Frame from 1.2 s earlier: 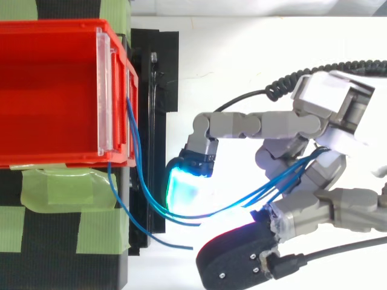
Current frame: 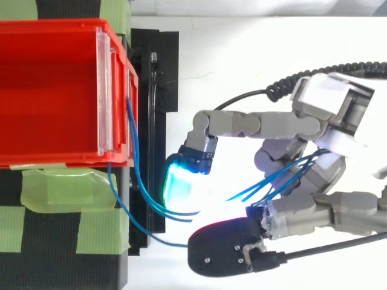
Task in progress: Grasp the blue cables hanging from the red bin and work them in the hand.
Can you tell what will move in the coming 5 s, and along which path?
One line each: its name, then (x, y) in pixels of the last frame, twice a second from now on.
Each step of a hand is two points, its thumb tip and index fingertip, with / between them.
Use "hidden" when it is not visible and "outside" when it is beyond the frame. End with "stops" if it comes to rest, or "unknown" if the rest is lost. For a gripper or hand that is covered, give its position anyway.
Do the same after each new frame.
blue cable: (198, 213) (198, 203) (198, 194) (197, 187) (195, 187) (198, 204) (198, 219) (198, 226) (198, 235) (199, 230) (200, 221)
blue cable: (197, 221) (197, 212) (197, 205) (196, 201) (195, 202) (197, 211) (198, 215) (199, 215) (201, 215) (202, 211) (204, 206)
blue cable: (212, 243) (211, 238) (212, 234) (212, 234) (212, 233) (212, 241) (213, 244) (213, 245) (213, 246) (213, 242) (214, 237)
robot hand: (180, 216)/(192, 228) (177, 206)/(191, 217) (169, 197)/(190, 210) (158, 188)/(191, 204) (147, 184)/(190, 202) (158, 203)/(193, 231) (168, 221)/(206, 258) (179, 233)/(211, 265) (191, 246)/(207, 264) (196, 240)/(203, 255) (198, 231)/(199, 243)

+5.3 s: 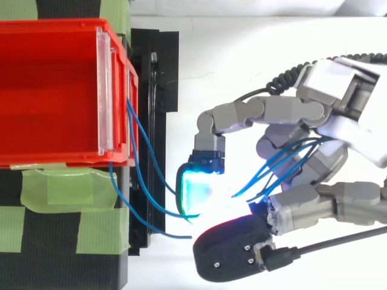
blue cable: (201, 215) (204, 208) (206, 202) (208, 197) stops
blue cable: (206, 204) (207, 199) (208, 194) (209, 191) stops
blue cable: (214, 234) (216, 231) (218, 229) (219, 227) stops
robot hand: (200, 225)/(197, 237) (203, 216)/(198, 230) (207, 207)/(198, 223) (209, 201)/(199, 219) stops

